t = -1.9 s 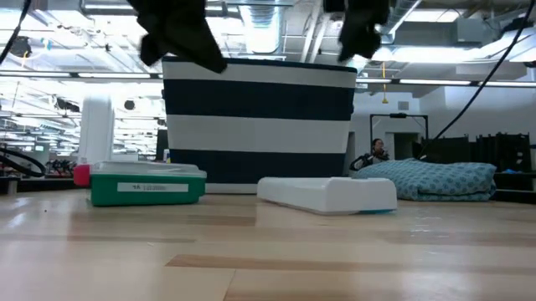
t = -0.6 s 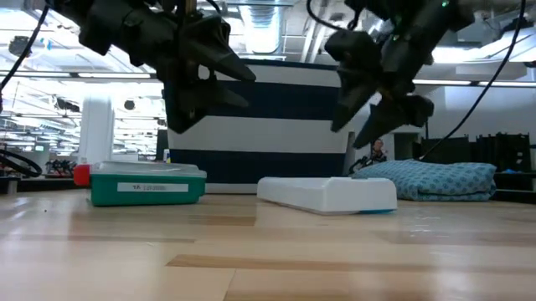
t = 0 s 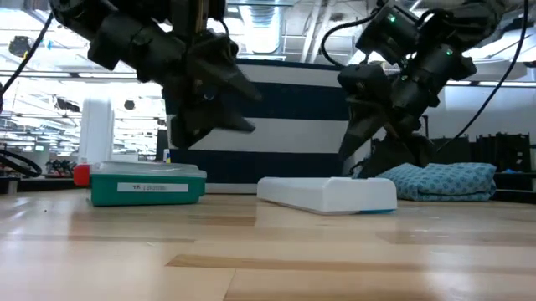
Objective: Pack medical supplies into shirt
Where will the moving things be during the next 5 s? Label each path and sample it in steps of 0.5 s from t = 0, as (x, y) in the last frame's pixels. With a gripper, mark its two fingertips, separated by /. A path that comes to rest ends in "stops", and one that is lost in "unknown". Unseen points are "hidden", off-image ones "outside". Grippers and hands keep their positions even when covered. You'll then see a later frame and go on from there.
white plastic case: (327, 196) (327, 196) (327, 196) (327, 196) (327, 196) (327, 196) (321, 185) (315, 174) (310, 164) (317, 97) (325, 42)
green case with red latches: (144, 183) (149, 183) (141, 183) (133, 182) (140, 183) stops
robot's left gripper: (255, 124)/(262, 98) (267, 157)/(277, 136) (262, 169)/(266, 165) (260, 172)/(260, 172) (282, 185)/(282, 185) (264, 199)/(264, 199) (259, 203)/(259, 203) (258, 203)/(258, 203) (258, 197)/(258, 197) (268, 134)/(268, 134) (271, 16)/(271, 16)
robot's right gripper: (340, 160)/(358, 181) (343, 166)/(359, 186) (341, 164)/(357, 185) (344, 163)/(358, 185) (352, 173)/(367, 194) (346, 166)/(360, 189) (297, 169)/(310, 202) (276, 162)/(284, 187) (279, 156)/(286, 178) (291, 95)/(296, 118) outside/(304, 22)

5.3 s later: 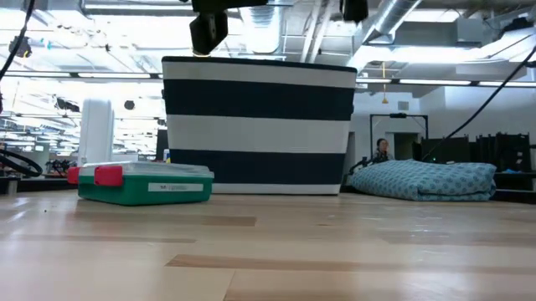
white plastic case: hidden (305, 13) (263, 50) hidden hidden hidden hidden hidden hidden hidden hidden
robot's left gripper: outside outside outside outside outside outside (203, 12)/(203, 12) (122, 3)/outside (88, 4)/outside (46, 15)/(34, 5) (27, 45)/(13, 34)
robot's right gripper: outside outside/(289, 7) (263, 74)/(266, 78) (263, 101)/(266, 105) (263, 100)/(270, 103) (270, 55)/(277, 62) (297, 7)/(304, 22) outside outside (216, 5)/(235, 33) (196, 19)/(218, 56)

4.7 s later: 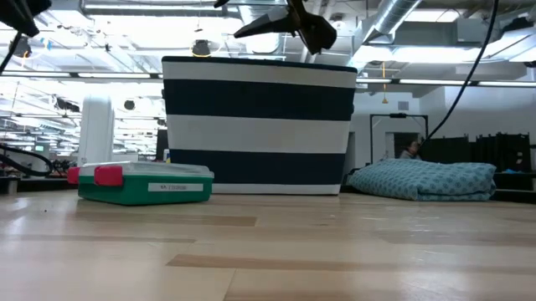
green case with red latches: (143, 183) (143, 183) (143, 183) (143, 183) (143, 183) (143, 183) (129, 183) (102, 176) (96, 176) (90, 167) (86, 159)
robot's left gripper: (34, 31)/(21, 21) (33, 51)/(22, 40) (0, 99)/outside (17, 152)/(17, 152) (40, 151)/(40, 151) (33, 176)/(33, 176) (55, 179)/(55, 179) (48, 184)/(48, 184) stops
robot's right gripper: (218, 7)/(234, 33) (182, 61)/(210, 100) (181, 84)/(208, 119) (186, 92)/(211, 124) (190, 113)/(215, 141) (182, 147)/(208, 175) (160, 164)/(183, 198) (132, 139)/(153, 182) (133, 149)/(159, 196) (119, 139)/(145, 187) (115, 132)/(139, 180)

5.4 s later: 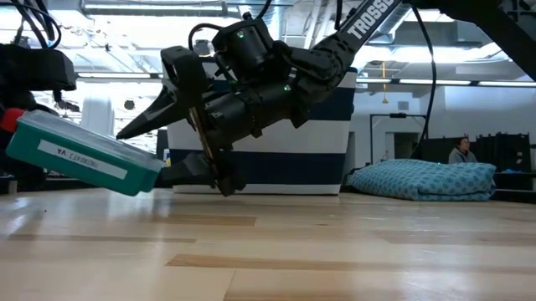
green case with red latches: (83, 152) (87, 174) (90, 178) (92, 182) (74, 172) (72, 177) (84, 182) (90, 176) (81, 160) (101, 156) (152, 121)
robot's left gripper: (50, 182)/(50, 182) (31, 190)/(31, 190) outside outside (24, 197)/(24, 197) (53, 194)/(53, 194) (47, 194)/(47, 194) (50, 192)/(50, 192) (35, 204)/(35, 204) (34, 204)/(34, 204) (72, 160)/(72, 160)
robot's right gripper: (113, 125)/(137, 172) (125, 147)/(153, 189) (129, 155)/(157, 195) (141, 165)/(168, 201) (121, 129)/(142, 179) (112, 131)/(137, 183) (127, 159)/(160, 203) (125, 174)/(162, 218) (61, 139)/(96, 190) (71, 144)/(92, 176) (132, 125)/(156, 150)

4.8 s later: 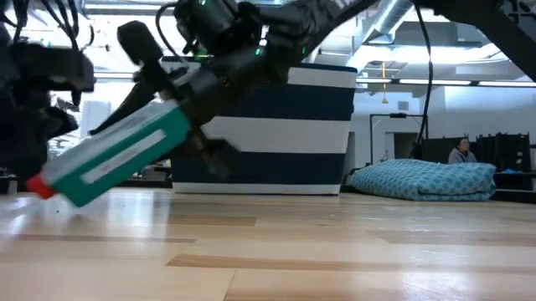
green case with red latches: (113, 153) (209, 74) (244, 51) (279, 28) (287, 31) hidden hidden hidden hidden hidden hidden
robot's left gripper: (51, 188)/(51, 188) (107, 86)/(107, 86) (144, 30)/(144, 30) (189, 0)/(189, 0) outside outside (202, 2)/(202, 2) (201, 7)/(201, 7) (201, 6)/(201, 6) (199, 1)/(199, 1) outside
robot's right gripper: (93, 136)/(116, 165) (187, 71)/(208, 94) (249, 6)/(264, 26) (274, 13)/(285, 27) (279, 32)/(286, 44) (273, 41)/(279, 52) (246, 92)/(254, 102) (237, 88)/(250, 103) (260, 52)/(271, 66) (317, 1)/(319, 20) outside

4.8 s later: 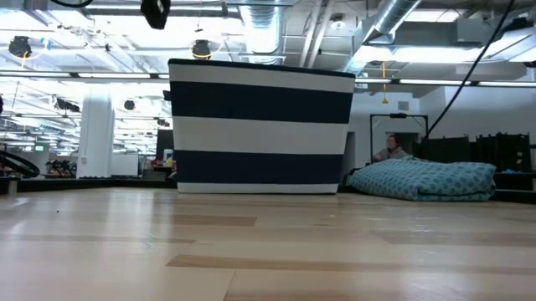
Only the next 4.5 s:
robot's left gripper: outside outside outside outside (113, 23)/(113, 23) (123, 50)/(123, 50) (131, 63)/(131, 63) stops
robot's right gripper: outside outside outside outside/(413, 23) (435, 49)/(421, 78) (420, 85)/(412, 108) stops

